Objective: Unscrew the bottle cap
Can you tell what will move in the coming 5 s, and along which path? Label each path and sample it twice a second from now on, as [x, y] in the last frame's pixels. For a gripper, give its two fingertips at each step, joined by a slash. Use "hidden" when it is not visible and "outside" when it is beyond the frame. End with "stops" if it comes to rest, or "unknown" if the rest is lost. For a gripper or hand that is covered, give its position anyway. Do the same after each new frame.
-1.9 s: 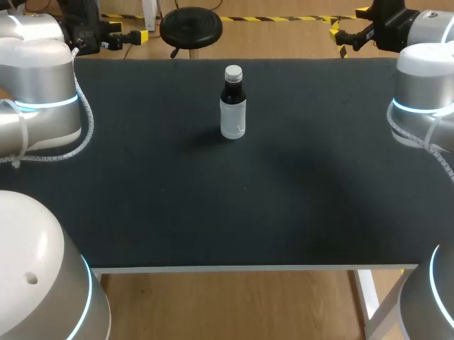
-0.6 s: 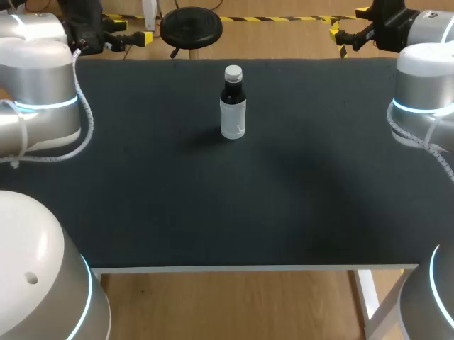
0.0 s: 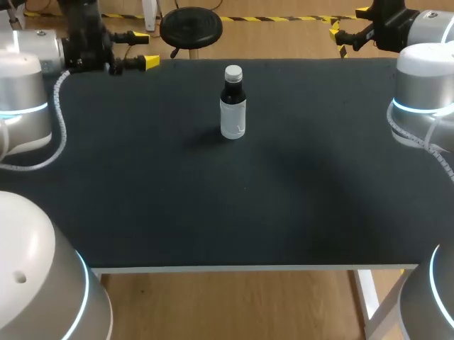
robot's left gripper: [151, 38]/[159, 57] [172, 49]/[173, 69] [193, 54]/[190, 74] [210, 62]/[205, 82] [224, 66]/[216, 85] [237, 69]/[226, 88] [243, 72]/[230, 91] [249, 74]/[234, 93] [246, 78]/[237, 90] [244, 79]/[238, 88] [237, 78]/[231, 86]

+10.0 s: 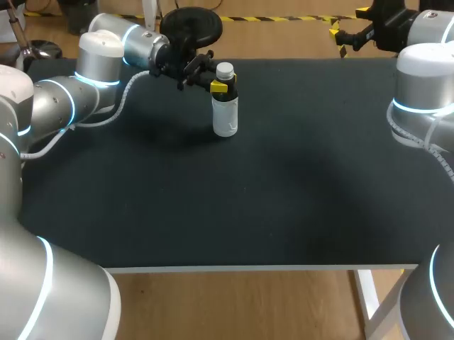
robot's right gripper: [330, 31]/[354, 12] [330, 31]/[354, 12] [330, 31]/[354, 12] [328, 31]/[351, 13] [299, 33]/[319, 14] [280, 47]/[299, 27] [255, 60]/[274, 39] [234, 70]/[254, 50] [221, 76]/[241, 55] [212, 76]/[232, 58] [209, 78]/[229, 60]

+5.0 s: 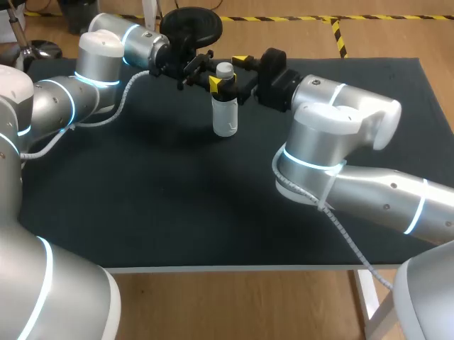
white bottle cap: [225, 70] [225, 70] [225, 70] [225, 70] [223, 71] [223, 71] [226, 69] [233, 65] [260, 55] [296, 61] [306, 75]
robot's right gripper: [209, 78]/[229, 60] [207, 77]/[227, 60] [206, 76]/[225, 59] [209, 72]/[223, 60] [213, 69]/[221, 62] [215, 70]/[220, 61] [218, 71]/[219, 61] [226, 65]/[223, 55] [261, 56]/[255, 47] [295, 64]/[291, 57] [302, 79]/[300, 73]

